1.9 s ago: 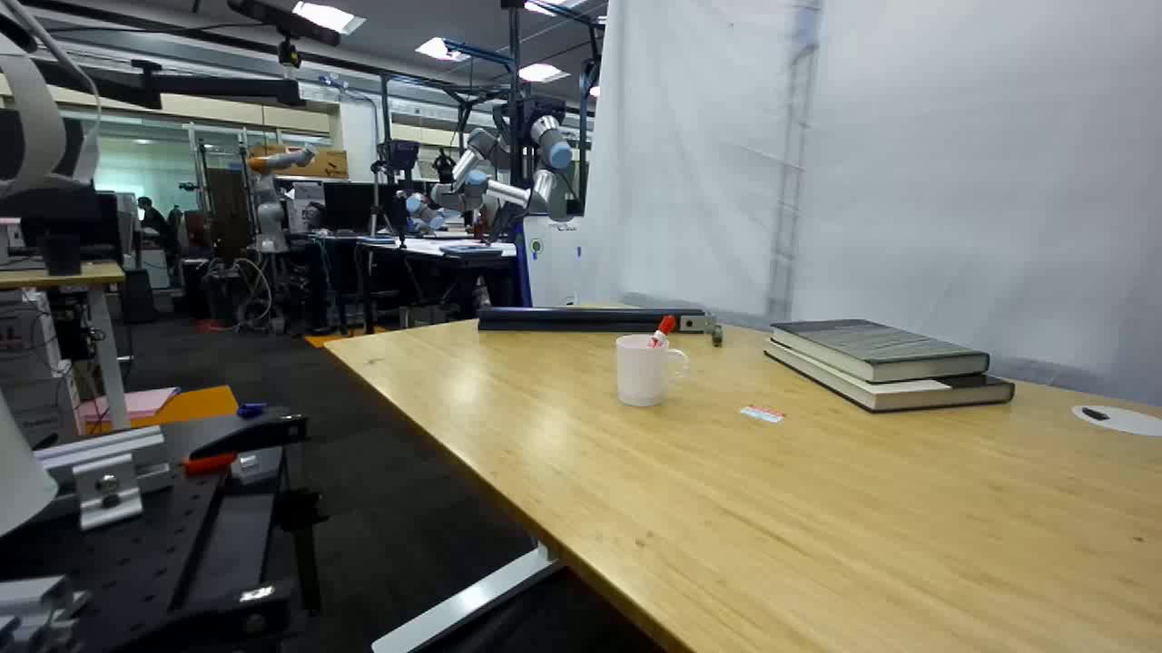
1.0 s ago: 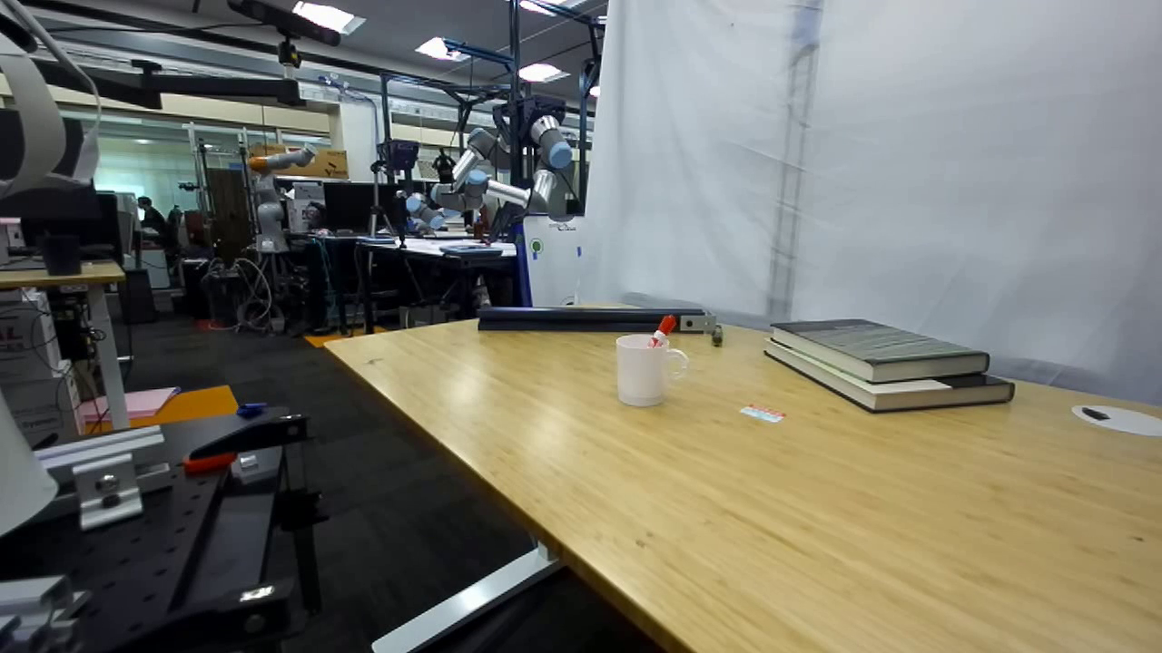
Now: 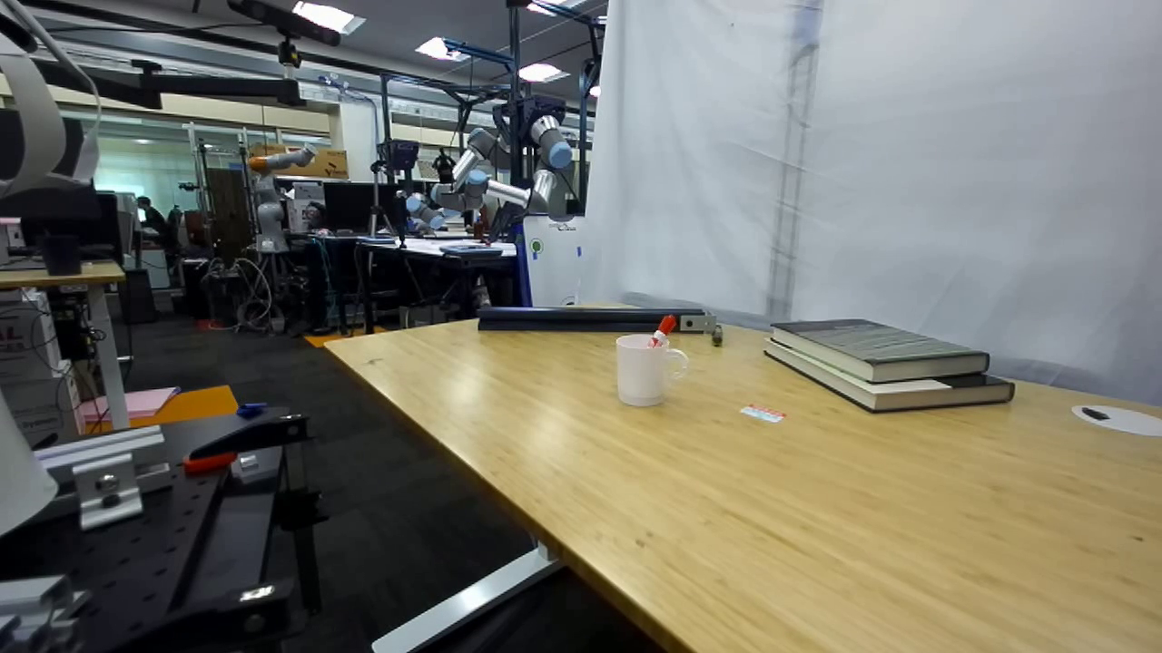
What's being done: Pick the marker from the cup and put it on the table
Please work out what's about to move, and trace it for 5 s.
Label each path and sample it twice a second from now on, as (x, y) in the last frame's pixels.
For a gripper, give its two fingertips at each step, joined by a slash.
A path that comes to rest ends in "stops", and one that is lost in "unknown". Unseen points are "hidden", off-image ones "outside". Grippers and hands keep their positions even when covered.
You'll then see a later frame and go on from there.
gripper: outside/(523, 3) (613, 43)/(571, 79) (643, 99)/(594, 123) (659, 157)/(609, 171) (676, 217)/(626, 220) (664, 234)/(622, 231) (663, 269)/(624, 262) (661, 277)/(621, 271) (658, 295)/(619, 289) stops

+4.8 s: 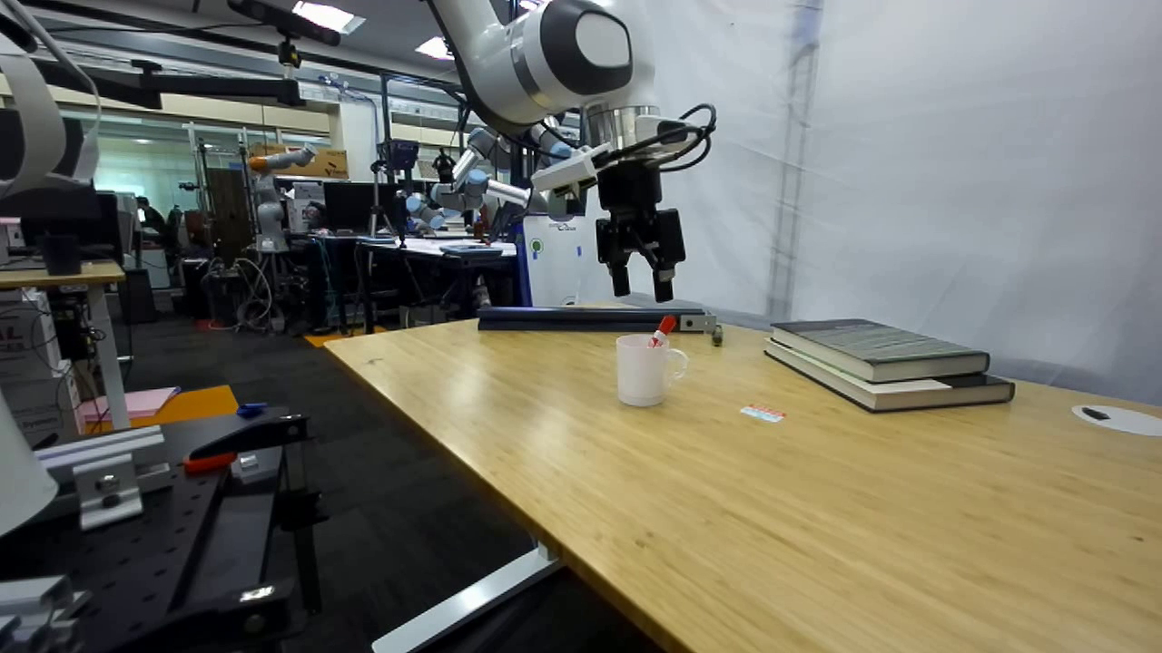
red and white marker: (648, 355) (648, 355) (648, 355) (648, 355) (647, 356) (640, 359) (641, 356) (648, 316) (676, 307) (708, 308) (723, 362)
gripper: (664, 300)/(623, 295) (665, 308)/(624, 302) (670, 318)/(630, 312) (679, 330)/(638, 324) (678, 343)/(644, 337) (667, 351)/(655, 349) (666, 350)/(657, 348) (678, 311)/(669, 310) (680, 275)/(671, 275) (735, 285)/(723, 286) (766, 368)/(752, 367)

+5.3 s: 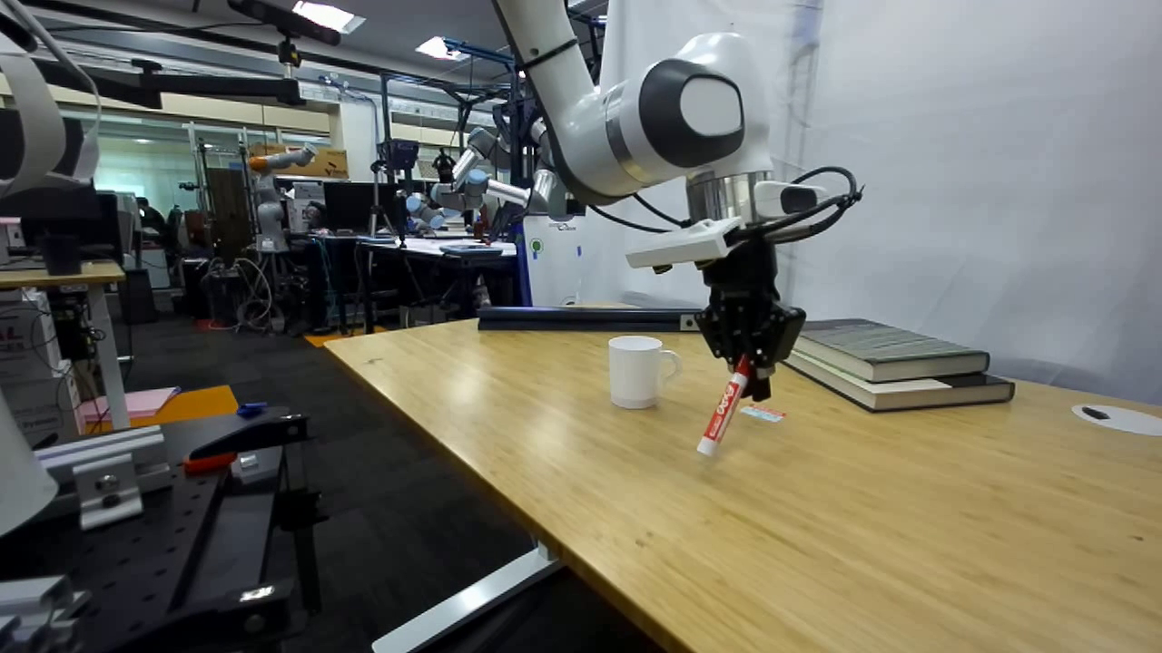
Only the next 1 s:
red and white marker: (726, 404) (744, 432) (746, 443)
gripper: (759, 399)/(746, 397) (766, 399)/(738, 393) (779, 393)/(721, 382)

